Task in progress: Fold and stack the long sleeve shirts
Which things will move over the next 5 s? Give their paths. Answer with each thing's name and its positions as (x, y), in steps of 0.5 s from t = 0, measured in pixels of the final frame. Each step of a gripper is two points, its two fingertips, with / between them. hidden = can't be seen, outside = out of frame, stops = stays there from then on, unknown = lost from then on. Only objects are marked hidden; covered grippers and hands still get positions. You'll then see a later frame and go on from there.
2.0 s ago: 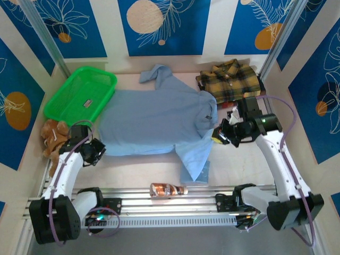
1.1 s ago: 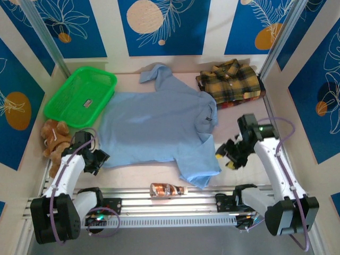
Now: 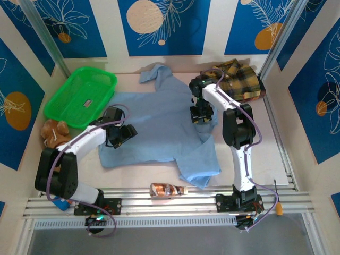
light blue long sleeve shirt: (162, 127) (162, 127) (162, 127) (163, 127) (163, 127) (164, 126) (164, 126) (163, 122) (163, 119) stops
robot's left gripper: (122, 142)/(134, 135) (123, 144)/(134, 136) (122, 148)/(133, 141) (118, 151)/(130, 143) (117, 151)/(129, 143) (117, 149)/(130, 140) (120, 134)/(133, 125) (120, 136)/(132, 127) (120, 119)/(132, 110) (115, 117)/(127, 106) (105, 148)/(116, 135)
robot's right gripper: (196, 122)/(204, 121) (191, 125)/(198, 123) (200, 127)/(200, 127) (218, 126)/(218, 126) (226, 129)/(227, 129) (234, 124)/(240, 126) (209, 121)/(213, 123) (205, 124)/(208, 126) (199, 107)/(204, 111) (207, 110)/(215, 115) (204, 140)/(212, 144)

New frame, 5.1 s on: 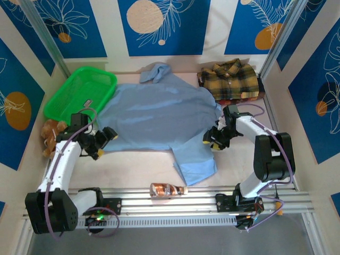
robot's left gripper: (104, 151)/(115, 137) (102, 157)/(113, 142) (98, 159)/(107, 145) (102, 156)/(107, 147) (103, 156)/(105, 152) (102, 151)/(102, 151) (100, 141)/(100, 141) (100, 132)/(100, 132) (102, 129)/(102, 129) (102, 127)/(105, 123) (95, 121)/(105, 107)
robot's right gripper: (204, 142)/(211, 146) (204, 146)/(209, 150) (207, 147)/(207, 147) (208, 146)/(208, 146) (205, 148)/(205, 148) (203, 140)/(203, 140) (208, 122)/(208, 122) (209, 110)/(209, 111) (209, 112)/(209, 112) (207, 112)/(208, 112) (206, 101)/(215, 107)

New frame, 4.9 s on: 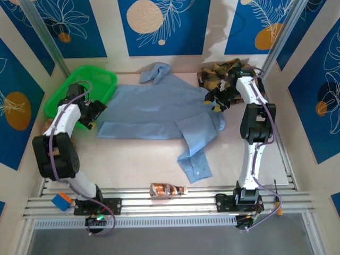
light blue long sleeve shirt: (165, 113) (165, 113) (165, 113) (164, 113) (163, 110) (162, 108) (163, 106) (163, 105) (161, 108) stops
robot's left gripper: (96, 123)/(105, 111) (108, 119)/(121, 106) (133, 128)/(148, 120) (132, 133)/(146, 124) (132, 132)/(146, 122) (133, 132)/(146, 122) (133, 132)/(146, 122) (133, 132)/(146, 122) (132, 133)/(146, 122) (132, 127)/(146, 116) (126, 130)/(139, 118)
robot's right gripper: (205, 104)/(212, 109) (209, 129)/(220, 134) (193, 169)/(206, 171) (197, 173)/(202, 172) (194, 145)/(194, 145) (194, 90)/(194, 90) (187, 75)/(188, 75) (178, 66)/(178, 66) (183, 93)/(184, 94) (170, 127)/(171, 127) (148, 123)/(152, 128)

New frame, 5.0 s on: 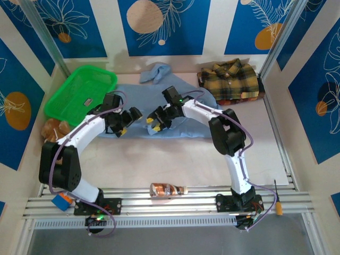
robot's left gripper: (126, 130)/(139, 118) (127, 141)/(139, 128) (148, 149)/(155, 140) (151, 147)/(154, 142) (153, 144)/(153, 144) (148, 138)/(148, 138) (124, 130)/(124, 130) (117, 129)/(117, 129) (111, 132)/(111, 132) (107, 134)/(108, 134) (106, 128)/(107, 128)
robot's right gripper: (148, 123)/(152, 128) (158, 114)/(169, 124) (182, 121)/(195, 127) (184, 122)/(196, 128) (183, 122)/(195, 128) (185, 119)/(199, 127) (184, 117)/(199, 124) (183, 119)/(198, 126) (181, 117)/(194, 122) (182, 123)/(186, 124) (185, 127)/(188, 128)

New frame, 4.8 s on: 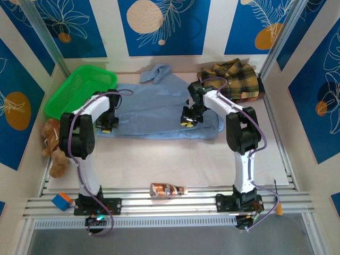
light blue long sleeve shirt: (161, 108) (161, 109) (160, 109) (161, 110) (161, 117) (163, 133) (164, 141) stops
robot's left gripper: (106, 132)/(107, 132) (105, 129)/(105, 129) (102, 120)/(114, 121) (122, 122)/(133, 120) (119, 138)/(128, 135) (117, 158)/(127, 153) (115, 167)/(127, 160) (113, 107)/(130, 100) (109, 95)/(128, 91) (105, 102)/(125, 100) (105, 104)/(125, 102)
robot's right gripper: (183, 125)/(186, 125) (186, 127)/(189, 128) (188, 128)/(192, 129) (190, 124)/(194, 125) (196, 138)/(200, 139) (205, 158)/(209, 159) (209, 166)/(215, 168) (204, 97)/(217, 100) (193, 94)/(203, 95) (191, 102)/(200, 102) (190, 103)/(199, 103)

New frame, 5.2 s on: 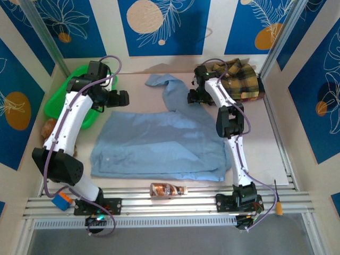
robot's left gripper: (105, 104)/(125, 102) (108, 104)/(127, 102) (108, 109)/(127, 106) (113, 107)/(128, 106) (115, 107)/(125, 107) (112, 109)/(121, 111) (112, 110)/(120, 111) (109, 112)/(116, 112) (112, 110)/(118, 110) (113, 111)/(117, 110) (115, 110)/(116, 110)
robot's right gripper: (190, 103)/(198, 103) (192, 102)/(195, 102) (192, 102)/(192, 102) (200, 92)/(200, 92) (202, 92)/(202, 92) (206, 92)/(207, 92) stops

